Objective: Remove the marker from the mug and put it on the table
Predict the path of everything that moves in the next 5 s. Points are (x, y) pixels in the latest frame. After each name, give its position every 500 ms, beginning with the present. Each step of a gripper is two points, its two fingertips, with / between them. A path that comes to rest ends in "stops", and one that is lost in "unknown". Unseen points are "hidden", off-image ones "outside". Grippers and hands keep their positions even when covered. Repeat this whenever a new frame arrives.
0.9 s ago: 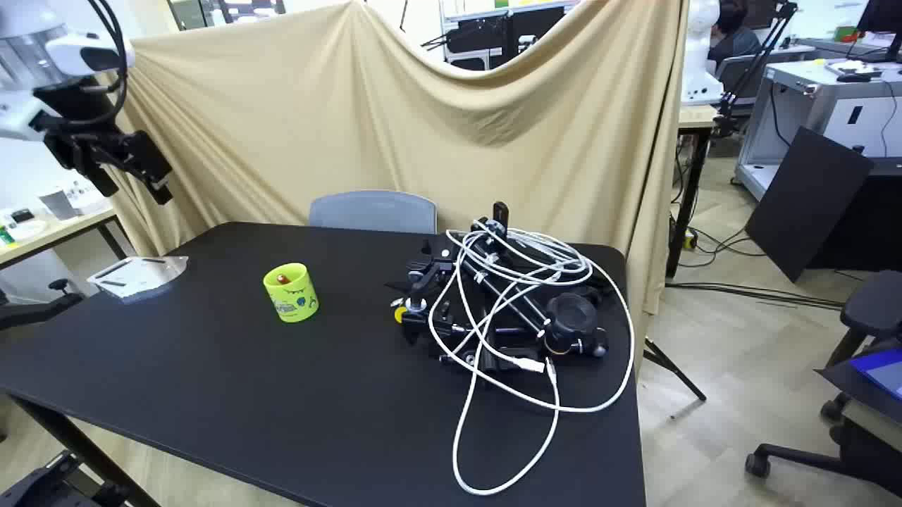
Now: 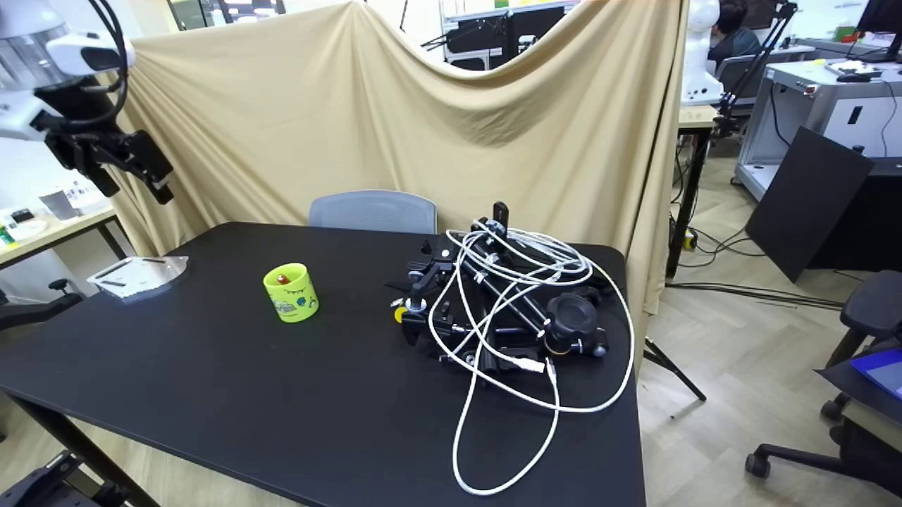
grey marker with red cap: (292, 293) (292, 293) (292, 293) (292, 293) (292, 293) (292, 293) (292, 293) (292, 293) (293, 290) (287, 286) (268, 270)
gripper: (166, 198)/(117, 191) (222, 204)/(176, 203) (256, 231)/(214, 229) (267, 243)/(226, 241) (271, 263)/(230, 260) (291, 276)/(249, 275) (301, 276)/(260, 277) (304, 277)/(275, 279) (294, 277)/(284, 278) (284, 274)/(274, 275) (263, 258)/(252, 258)

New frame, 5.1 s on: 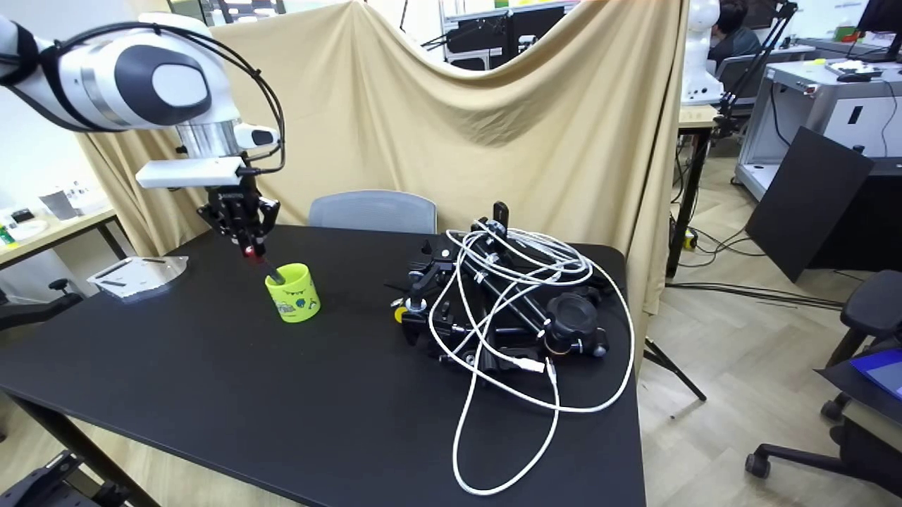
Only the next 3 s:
grey marker with red cap: (265, 268) (283, 253) (303, 264) (320, 287) (330, 304) (334, 318) (337, 328)
gripper: (262, 254)/(251, 254) (273, 235)/(263, 236) (297, 255)/(288, 256) (312, 284)/(303, 283) (329, 301)/(319, 301) (333, 302)/(323, 303) (336, 314)/(307, 315)

